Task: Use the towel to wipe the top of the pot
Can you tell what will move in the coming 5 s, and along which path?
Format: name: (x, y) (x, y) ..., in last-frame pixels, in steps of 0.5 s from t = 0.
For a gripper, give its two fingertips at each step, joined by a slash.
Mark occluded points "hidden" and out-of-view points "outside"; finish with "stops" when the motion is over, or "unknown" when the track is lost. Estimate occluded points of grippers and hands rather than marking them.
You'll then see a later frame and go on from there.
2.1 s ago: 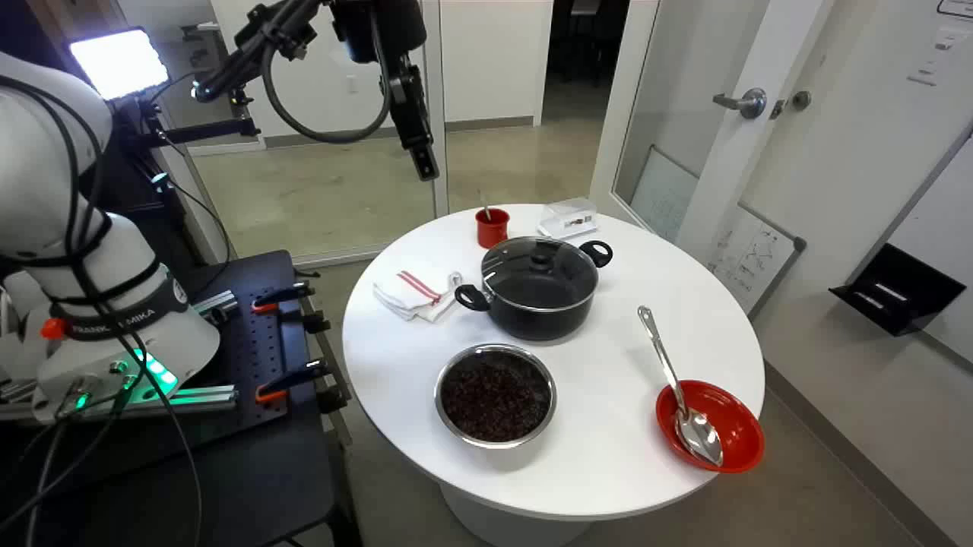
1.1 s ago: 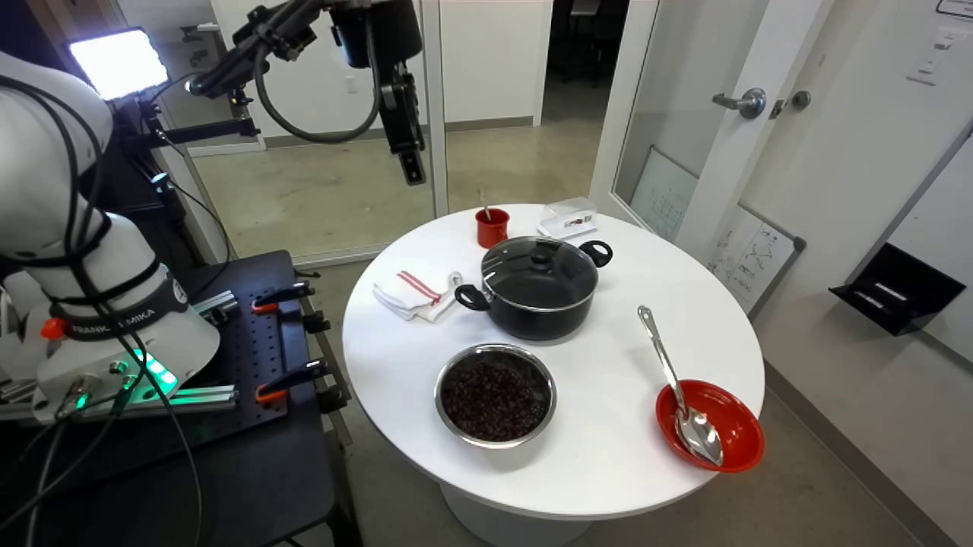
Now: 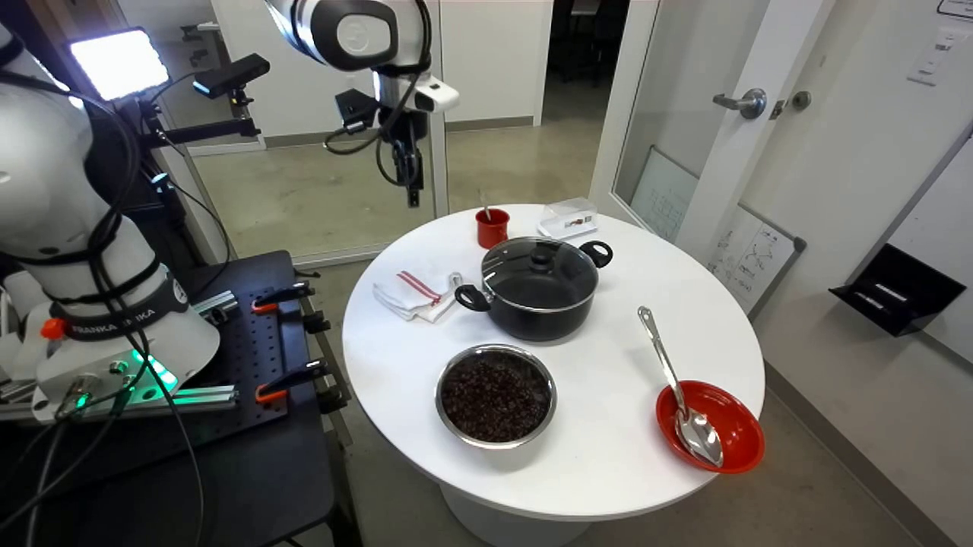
gripper: (415, 205)/(404, 185) (427, 218)/(411, 195) (425, 215)/(410, 193) (396, 206)/(395, 180) (395, 220)/(404, 198) (415, 231)/(426, 208) (417, 255)/(433, 232) (410, 275)/(428, 253) (406, 284)/(426, 263) (414, 286)/(431, 264) (415, 294)/(433, 272)

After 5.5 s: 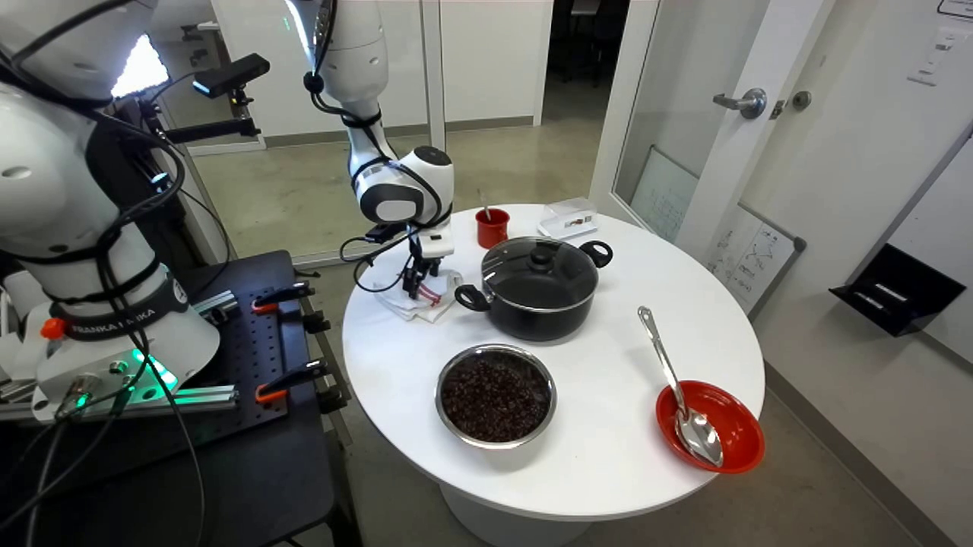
gripper: (415, 297)/(433, 275) (418, 296)/(430, 281) (416, 296)/(424, 286) (413, 291)/(425, 276) (393, 277)/(409, 262) (402, 288)/(417, 271) (409, 302)/(423, 284) (410, 305)/(424, 286) (422, 299)/(435, 279) stops

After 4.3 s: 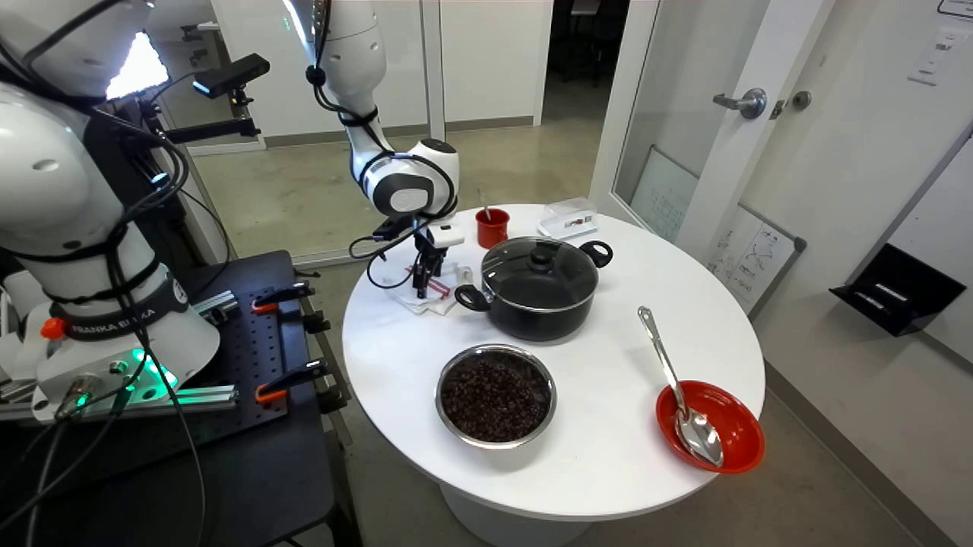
gripper: (423, 296)/(436, 276) (424, 296)/(436, 275) (428, 292)/(436, 280) (431, 289)/(431, 289) (429, 283)/(432, 279) (413, 247)/(419, 231) (402, 238)/(405, 221) (411, 241)/(410, 226) (422, 248)/(421, 235) (425, 254)/(424, 241) (428, 261)/(427, 247)

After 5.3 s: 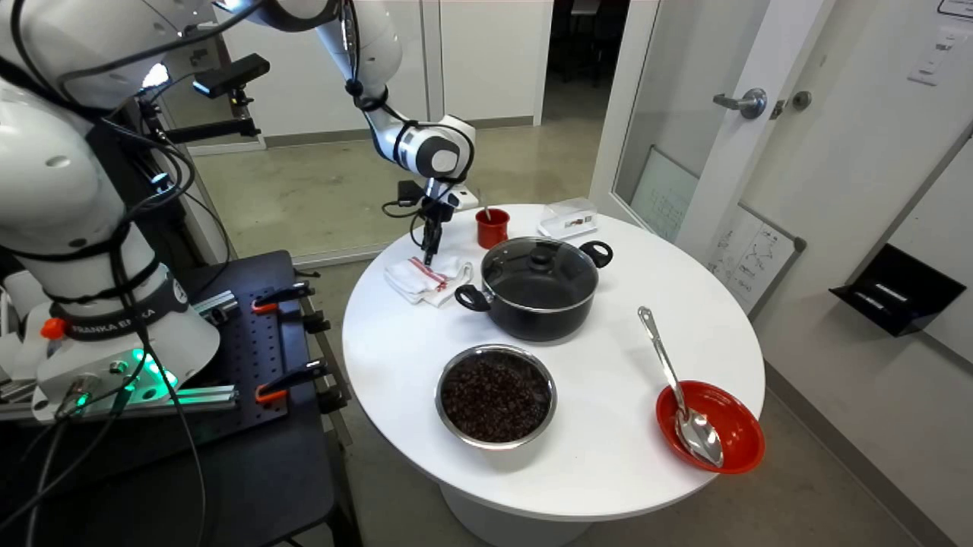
white towel with red stripes: (426, 280) (426, 280) (426, 279) (425, 279) (424, 274) (427, 248) (436, 238) (444, 241) (448, 243) (451, 243) (445, 233)
gripper: (427, 265)/(425, 250) (426, 267)/(423, 253) (423, 270)/(420, 257) (420, 272)/(418, 265) (419, 269)/(418, 267) (422, 235)/(422, 233) (429, 227)/(429, 225) (435, 236)/(435, 233) (438, 226)/(437, 223) (439, 244)/(438, 241) (441, 239)/(441, 236)

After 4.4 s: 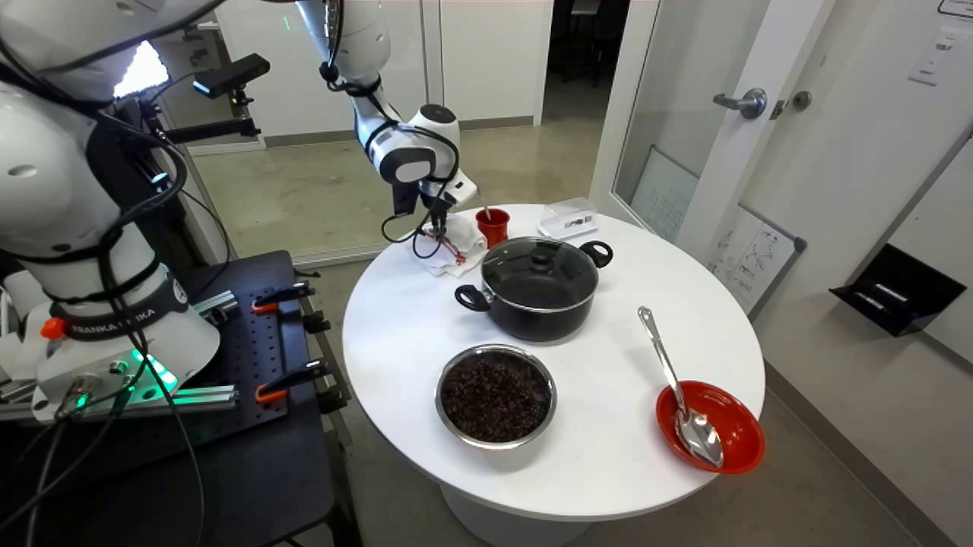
white towel with red stripes: (452, 245) (446, 235) (441, 226) (428, 240) (418, 257) (410, 255) (410, 260) (416, 265) (426, 268) stops
gripper: (438, 238)/(438, 235) (441, 246)/(441, 243) (435, 202)/(435, 198) (417, 234)/(417, 230) (401, 258)/(402, 255) (396, 258)/(396, 255) (396, 263)/(396, 260) (406, 271)/(406, 269) (417, 271)/(417, 269) (415, 271)/(414, 266) (411, 270)/(410, 256)

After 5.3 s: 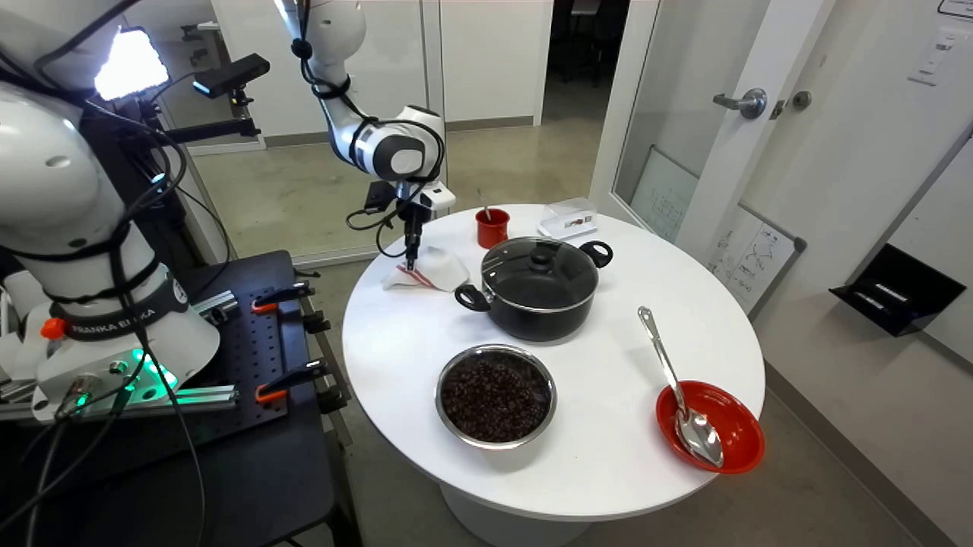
white towel with red stripes: (427, 270) (427, 272) (427, 272) (425, 271) (424, 270) (424, 270) (424, 269) (424, 268) (426, 251) (431, 197) (447, 178)
gripper: (411, 269)/(411, 251) (417, 282)/(418, 264) (420, 272)/(419, 251) (418, 271)/(416, 251) (415, 275)/(413, 254) (412, 281)/(411, 264) (412, 275)/(411, 270) (412, 274)/(411, 271) (411, 257)/(411, 254) (419, 202)/(418, 199) (436, 178)/(436, 175)

